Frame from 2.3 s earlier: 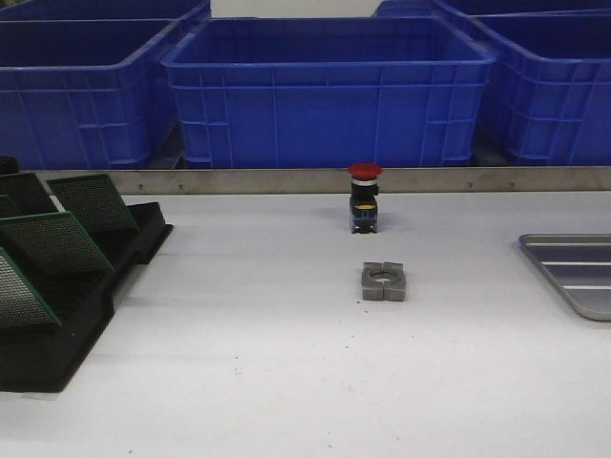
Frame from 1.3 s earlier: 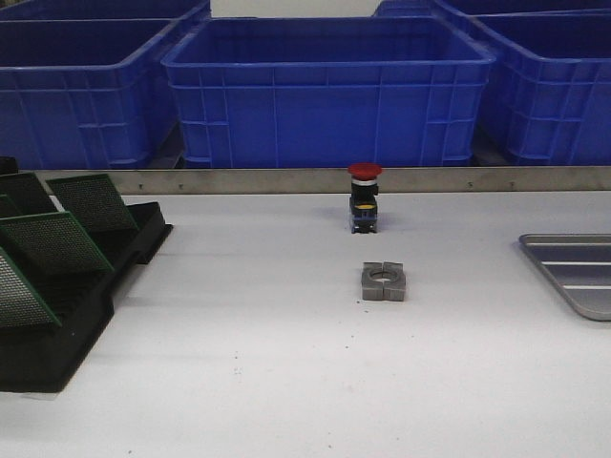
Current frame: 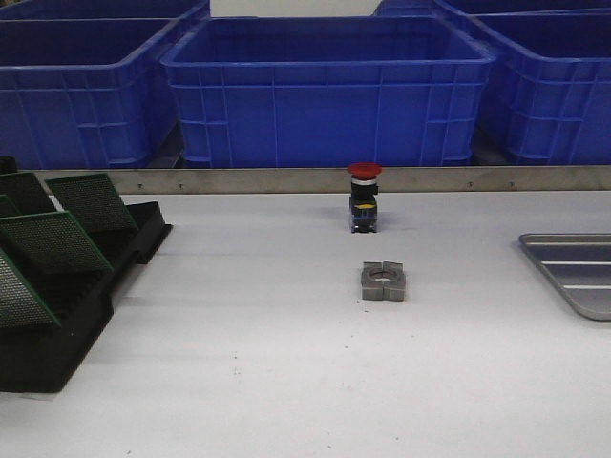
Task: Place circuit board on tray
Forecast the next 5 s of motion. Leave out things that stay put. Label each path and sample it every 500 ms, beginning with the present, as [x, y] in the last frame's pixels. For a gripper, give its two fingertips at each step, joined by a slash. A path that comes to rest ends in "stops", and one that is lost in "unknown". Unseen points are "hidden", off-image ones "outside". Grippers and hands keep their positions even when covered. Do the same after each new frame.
green perforated circuit board: [2, 288] [2, 288] [14, 174] [203, 220] [340, 253] [340, 252] [341, 252] [342, 250] [345, 246] [348, 242] [459, 185]
robot's left gripper: outside outside [3, 156]/[2, 157] [208, 173]/[208, 174] [328, 232]/[328, 233] [329, 231]/[329, 232] [329, 231]/[329, 232] [331, 229]/[331, 230] [336, 222]/[336, 222] [335, 206]/[339, 234] [258, 117]/[266, 149]
robot's right gripper: outside outside outside outside outside outside outside [512, 286]/[509, 247] [367, 254]/[376, 246] [369, 254]/[369, 254] [447, 203]/[448, 203]

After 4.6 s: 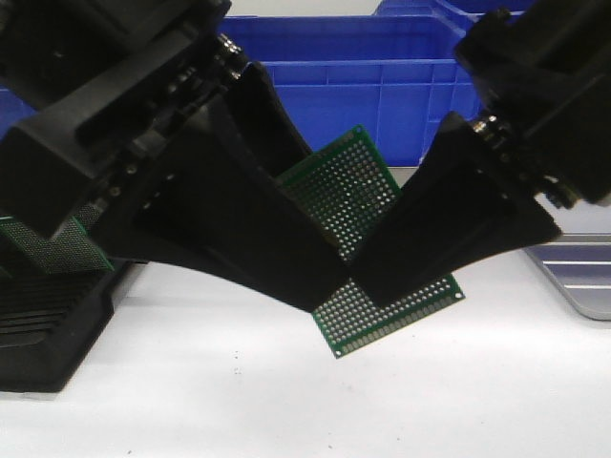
green perforated circuit board: [348, 241] [491, 169] hidden hidden [608, 260] stops
green perforated circuit board: [55, 244] [55, 244] [55, 244] [55, 244] [55, 244] [56, 243] [60, 229] [80, 166] [231, 117] [262, 116] [285, 112]
robot's left gripper: [331, 197]/[336, 242] [249, 111]/[259, 140] [247, 109]/[257, 138] [232, 103]/[240, 132] [64, 76]/[55, 121] [51, 171]/[43, 222] [54, 221]/[54, 224] [72, 145]/[72, 146] [219, 85]/[219, 85] [269, 89]/[270, 89] [283, 68]/[283, 67]
robot's right gripper: [369, 253]/[370, 253] [495, 179]/[495, 180] outside outside outside outside outside [593, 126]/outside [480, 107]/[481, 97] [366, 91]/[364, 83] [356, 69]/[356, 68]

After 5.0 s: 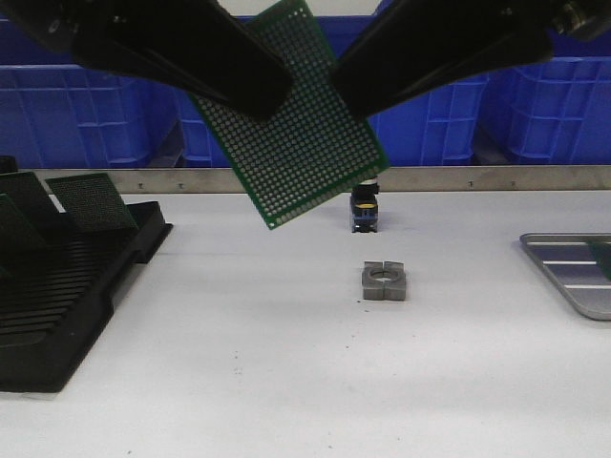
green perforated circuit board: [285, 112] [284, 108] [282, 103] [279, 102] [310, 108] [485, 106] [603, 201] [605, 279] [603, 283] stops
robot's left gripper: [284, 66]/[284, 66] [291, 53]/[291, 53] [293, 48]/[293, 48] [310, 19]/outside outside outside outside outside outside outside outside
robot's right gripper: [356, 69]/[356, 68] [356, 68]/[356, 68] [356, 65]/[357, 65] [354, 61]/[354, 61] [360, 67]/[360, 67] [527, 81]/[527, 81] outside outside outside outside outside

